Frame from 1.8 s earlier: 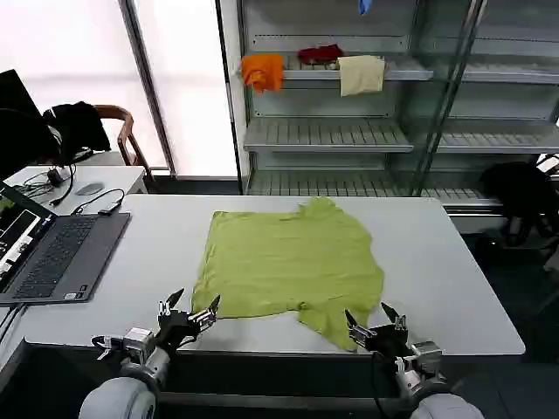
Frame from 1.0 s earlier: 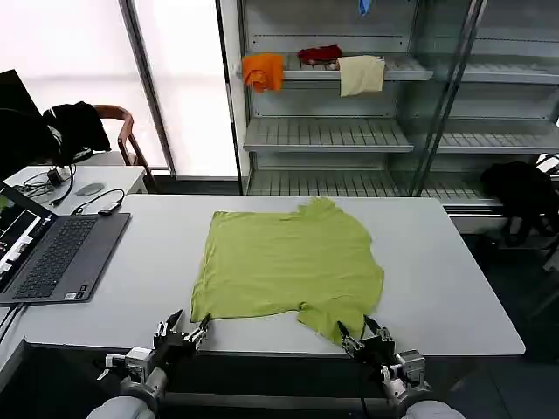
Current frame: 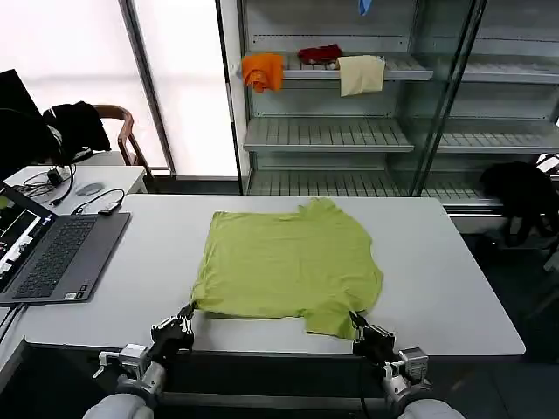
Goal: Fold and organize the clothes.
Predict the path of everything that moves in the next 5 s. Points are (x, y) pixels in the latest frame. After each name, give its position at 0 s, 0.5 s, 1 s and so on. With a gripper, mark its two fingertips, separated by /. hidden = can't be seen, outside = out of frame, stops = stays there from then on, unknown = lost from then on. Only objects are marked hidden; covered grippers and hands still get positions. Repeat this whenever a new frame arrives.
green T-shirt: (291, 264) (291, 255) (291, 248) (289, 246) (289, 245) (289, 245) (289, 245) (289, 245) (292, 246) (291, 249) (286, 260)
robot's left gripper: (195, 300)/(195, 300) (199, 279)/(199, 279) (198, 260)/(199, 260) (202, 253)/(204, 253) (187, 248)/(214, 247) (181, 250)/(208, 249) (187, 265)/(215, 266) (189, 269)/(216, 271) (205, 274)/(206, 274) (211, 277)/(211, 277) (200, 282)/(200, 282)
robot's right gripper: (350, 300)/(350, 300) (346, 269)/(346, 269) (342, 249)/(342, 249) (326, 242)/(354, 239) (330, 232)/(357, 230) (344, 242)/(372, 240) (359, 259)/(388, 256) (370, 264)/(371, 264) (368, 267)/(368, 267) (366, 269)/(366, 269) (367, 273)/(367, 273)

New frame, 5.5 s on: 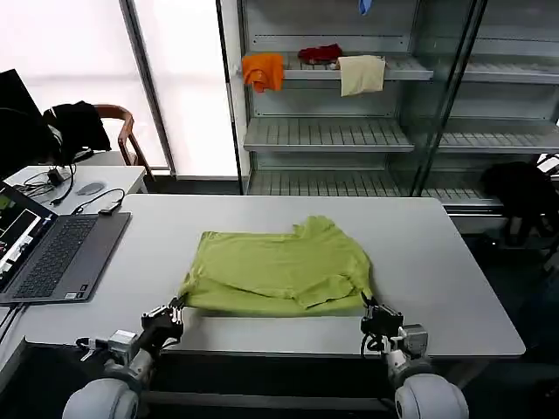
green T-shirt: (280, 271) (269, 283) (265, 288) stops
robot's left gripper: (185, 295)/(185, 295) (168, 311)/(168, 311) (144, 311)/(177, 314) (137, 284)/(170, 286) (160, 254)/(189, 257) (176, 241)/(202, 244) (185, 240)/(199, 242) (195, 246)/(196, 246) (202, 245)/(203, 245) (196, 236)/(196, 236) (191, 241)/(191, 241)
robot's right gripper: (360, 294)/(360, 294) (348, 318)/(349, 317) (338, 312)/(370, 306) (329, 275)/(361, 269) (313, 239)/(340, 236) (309, 228)/(334, 226) (312, 229)/(327, 227) (316, 233)/(316, 233) (314, 234)/(314, 234) (310, 225)/(310, 225) (311, 233)/(311, 233)

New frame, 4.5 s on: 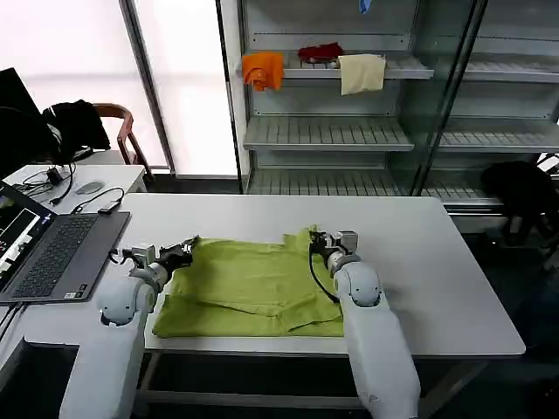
green T-shirt: (264, 286) (263, 289) (263, 297) (263, 304) (263, 306) (263, 306) (263, 306) (264, 306) (267, 306) (269, 306) (232, 299)
robot's left gripper: (196, 236)/(196, 236) (191, 241)/(191, 241) (186, 262)/(186, 262) (188, 277)/(188, 277) (183, 284)/(187, 284) (170, 282)/(197, 287) (162, 281)/(191, 284) (159, 296)/(186, 295) (179, 300)/(179, 300) (182, 299)/(182, 299) (147, 279)/(147, 279)
robot's right gripper: (310, 225)/(310, 225) (311, 233)/(311, 233) (319, 255)/(319, 255) (325, 270)/(325, 270) (312, 281)/(340, 277) (323, 287)/(352, 281) (333, 257)/(364, 254) (333, 240)/(364, 238) (338, 238)/(369, 237) stops

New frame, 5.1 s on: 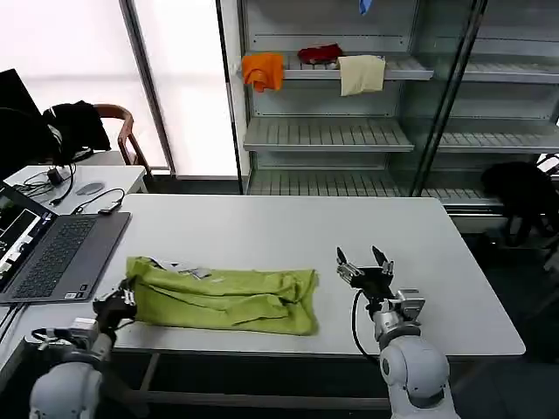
green T-shirt: (223, 297) (215, 293) (208, 290) (215, 290) (217, 292) stops
robot's left gripper: (132, 273)/(132, 273) (98, 241)/(98, 241) (171, 242)/(171, 242) (222, 256)/(223, 256) (232, 266)/(262, 277) (252, 280)/(281, 290) (261, 285)/(290, 295) (206, 258)/(236, 262) (165, 271)/(194, 271) (168, 280)/(188, 280) (177, 287)/(189, 287)
robot's right gripper: (338, 243)/(369, 242) (339, 251)/(369, 250) (341, 256)/(371, 255) (340, 259)/(369, 258) stops

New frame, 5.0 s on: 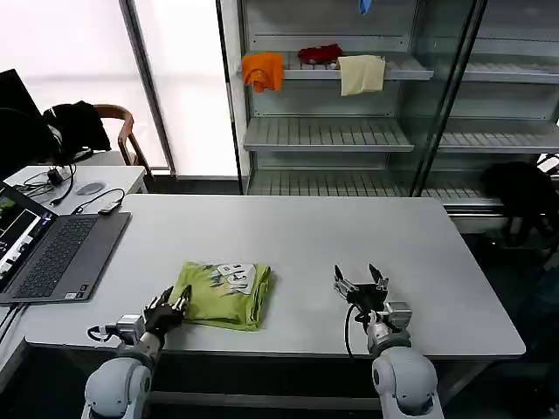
green T-shirt: (218, 295) (200, 289) (181, 283) (159, 275) (133, 263) (184, 271) (230, 273) (242, 274) (249, 276) (252, 277) (254, 277)
robot's left gripper: (177, 287)/(189, 287) (187, 289)/(187, 289) (165, 274)/(165, 274) (103, 236)/(103, 236) (114, 222)/(115, 222) (216, 254)/(217, 254) (259, 242)/(286, 258) (265, 230)/(295, 245) (214, 226)/(245, 235) (184, 245)/(216, 250) (173, 256)/(205, 260)
robot's right gripper: (337, 260)/(366, 259) (338, 259)/(368, 258) (339, 256)/(369, 255) (341, 260)/(370, 259) (352, 269)/(381, 268) (355, 273)/(384, 273) (350, 266)/(379, 265) (333, 264)/(362, 262) (300, 269)/(321, 268) (288, 269)/(288, 269) (292, 271)/(292, 271)

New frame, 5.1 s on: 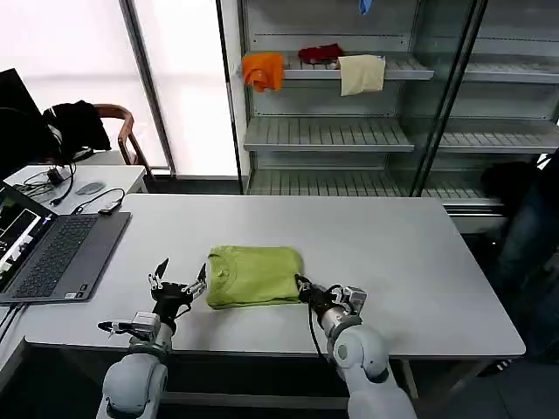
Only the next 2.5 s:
green T-shirt: (255, 277) (280, 279) (300, 281) (305, 282) stops
robot's left gripper: (173, 258)/(204, 262) (173, 262)/(205, 266) (172, 262)/(204, 267) (168, 261)/(200, 265) (165, 261)/(197, 265) (161, 264)/(193, 267)
robot's right gripper: (296, 270)/(296, 270) (322, 273)/(322, 273) (333, 277)/(358, 281) (360, 274)/(388, 272) (389, 274)/(420, 269) (394, 273)/(426, 267)

